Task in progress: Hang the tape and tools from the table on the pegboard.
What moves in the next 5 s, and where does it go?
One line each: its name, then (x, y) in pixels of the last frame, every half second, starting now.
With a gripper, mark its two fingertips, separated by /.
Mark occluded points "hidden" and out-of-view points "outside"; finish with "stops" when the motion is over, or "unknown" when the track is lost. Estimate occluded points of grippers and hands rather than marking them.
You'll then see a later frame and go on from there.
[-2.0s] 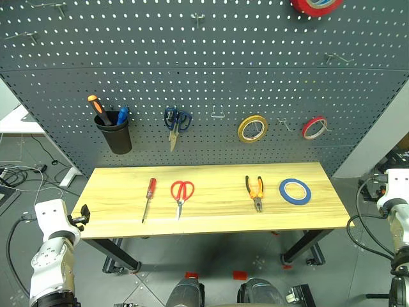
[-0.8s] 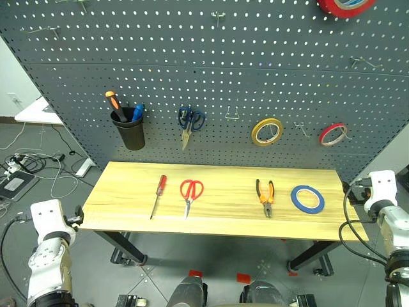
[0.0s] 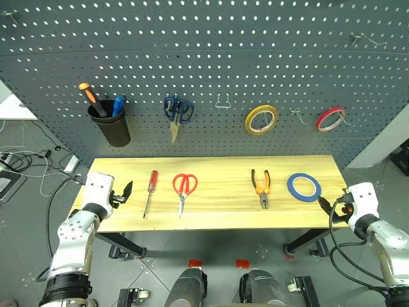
blue tape roll: (304, 187) (303, 172) (302, 164) (307, 163) (323, 142) (312, 101) (297, 92) (295, 93) (298, 93) stops
orange-handled pliers: (261, 188) (259, 175) (257, 168) (260, 167) (257, 166) (255, 165) (255, 165) (256, 165) (256, 164) (254, 163) (212, 115)
red-handled scissors: (184, 191) (178, 181) (171, 177) (173, 174) stops
red-handled screwdriver: (150, 192) (140, 183) (131, 178) (136, 175) (133, 176) stops
left gripper: (132, 181)/(110, 180) (194, 178)/(180, 161) (221, 177)/(211, 155) (230, 179)/(220, 157) (239, 167)/(228, 145) (237, 149)/(222, 128) (231, 146)/(214, 126) (195, 170)/(184, 150) (188, 178)/(178, 157) (190, 182)/(180, 160) (168, 161)/(149, 146)
right gripper: (318, 196)/(343, 189) (275, 198)/(296, 183) (287, 183)/(299, 166) (303, 181)/(306, 175) (312, 160)/(315, 157) (297, 124)/(304, 118) (280, 140)/(299, 127) (256, 162)/(280, 156) (253, 175)/(268, 172) (254, 175)/(261, 174) (210, 132)/(217, 129)

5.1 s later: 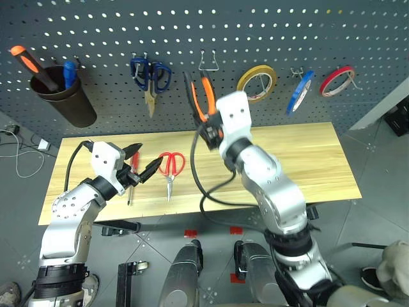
orange-handled pliers: (203, 106) (186, 44) (177, 13) (194, 28) (210, 42) (215, 54) (212, 54) stops
red-handled scissors: (171, 173) (172, 172) (171, 173) (171, 173) (172, 173) (173, 172) (171, 172) (172, 171) (170, 167) (146, 120) (151, 93)
left gripper: (163, 157)/(142, 143) (173, 141)/(152, 127) (185, 127)/(166, 111) (188, 130)/(169, 115) (189, 138)/(168, 127) (182, 167)/(156, 163) (182, 183)/(159, 182) (172, 182)/(166, 182) (168, 177)/(163, 177) (142, 137)/(138, 136) (147, 113)/(142, 111)
right gripper: (201, 123)/(208, 120) (188, 66)/(195, 62) (179, 35)/(186, 31) (195, 52)/(202, 49) (209, 77)/(220, 73) (213, 135)/(238, 125) (199, 193)/(216, 168) (206, 190)/(221, 164) (212, 186)/(228, 159) (213, 185)/(229, 153) (209, 168)/(226, 136)

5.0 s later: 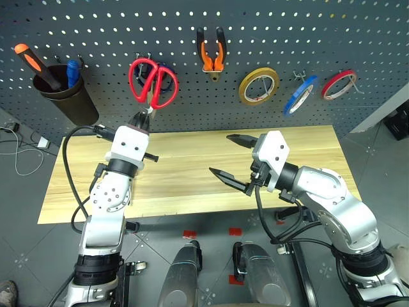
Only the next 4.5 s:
blue tape roll: (300, 95) (297, 96) (298, 95) (297, 93) (297, 92) (297, 97) (294, 107) (290, 110) (288, 111) (286, 114)
orange-handled pliers: (212, 56) (210, 57) (208, 55) (205, 53) (203, 51) (210, 58) (218, 71) (215, 75) (212, 77) (212, 82)
red-handled scissors: (151, 93) (146, 91) (143, 89) (139, 88) (138, 89) (148, 93) (164, 100) (162, 103) (157, 105) (157, 109)
red-handled screwdriver: (132, 176) (131, 177) hidden hidden (127, 175) (117, 162) (68, 106) (29, 34) (62, 62) (95, 95)
left gripper: (147, 113)/(142, 111) (174, 126)/(150, 115) (164, 148)/(142, 140) (148, 159)/(131, 154) (135, 166)/(123, 165) (122, 151)/(112, 151) (74, 96)/(62, 96) (32, 16)/(21, 18) (60, 42)/(42, 42) (95, 59)/(52, 59)
right gripper: (209, 168)/(226, 136) (198, 157)/(219, 126) (192, 161)/(212, 136) (182, 170)/(200, 150) (178, 175)/(195, 160) (193, 168)/(212, 150) (191, 154)/(213, 128) (189, 148)/(212, 121) (181, 146)/(204, 118) (188, 148)/(212, 120)

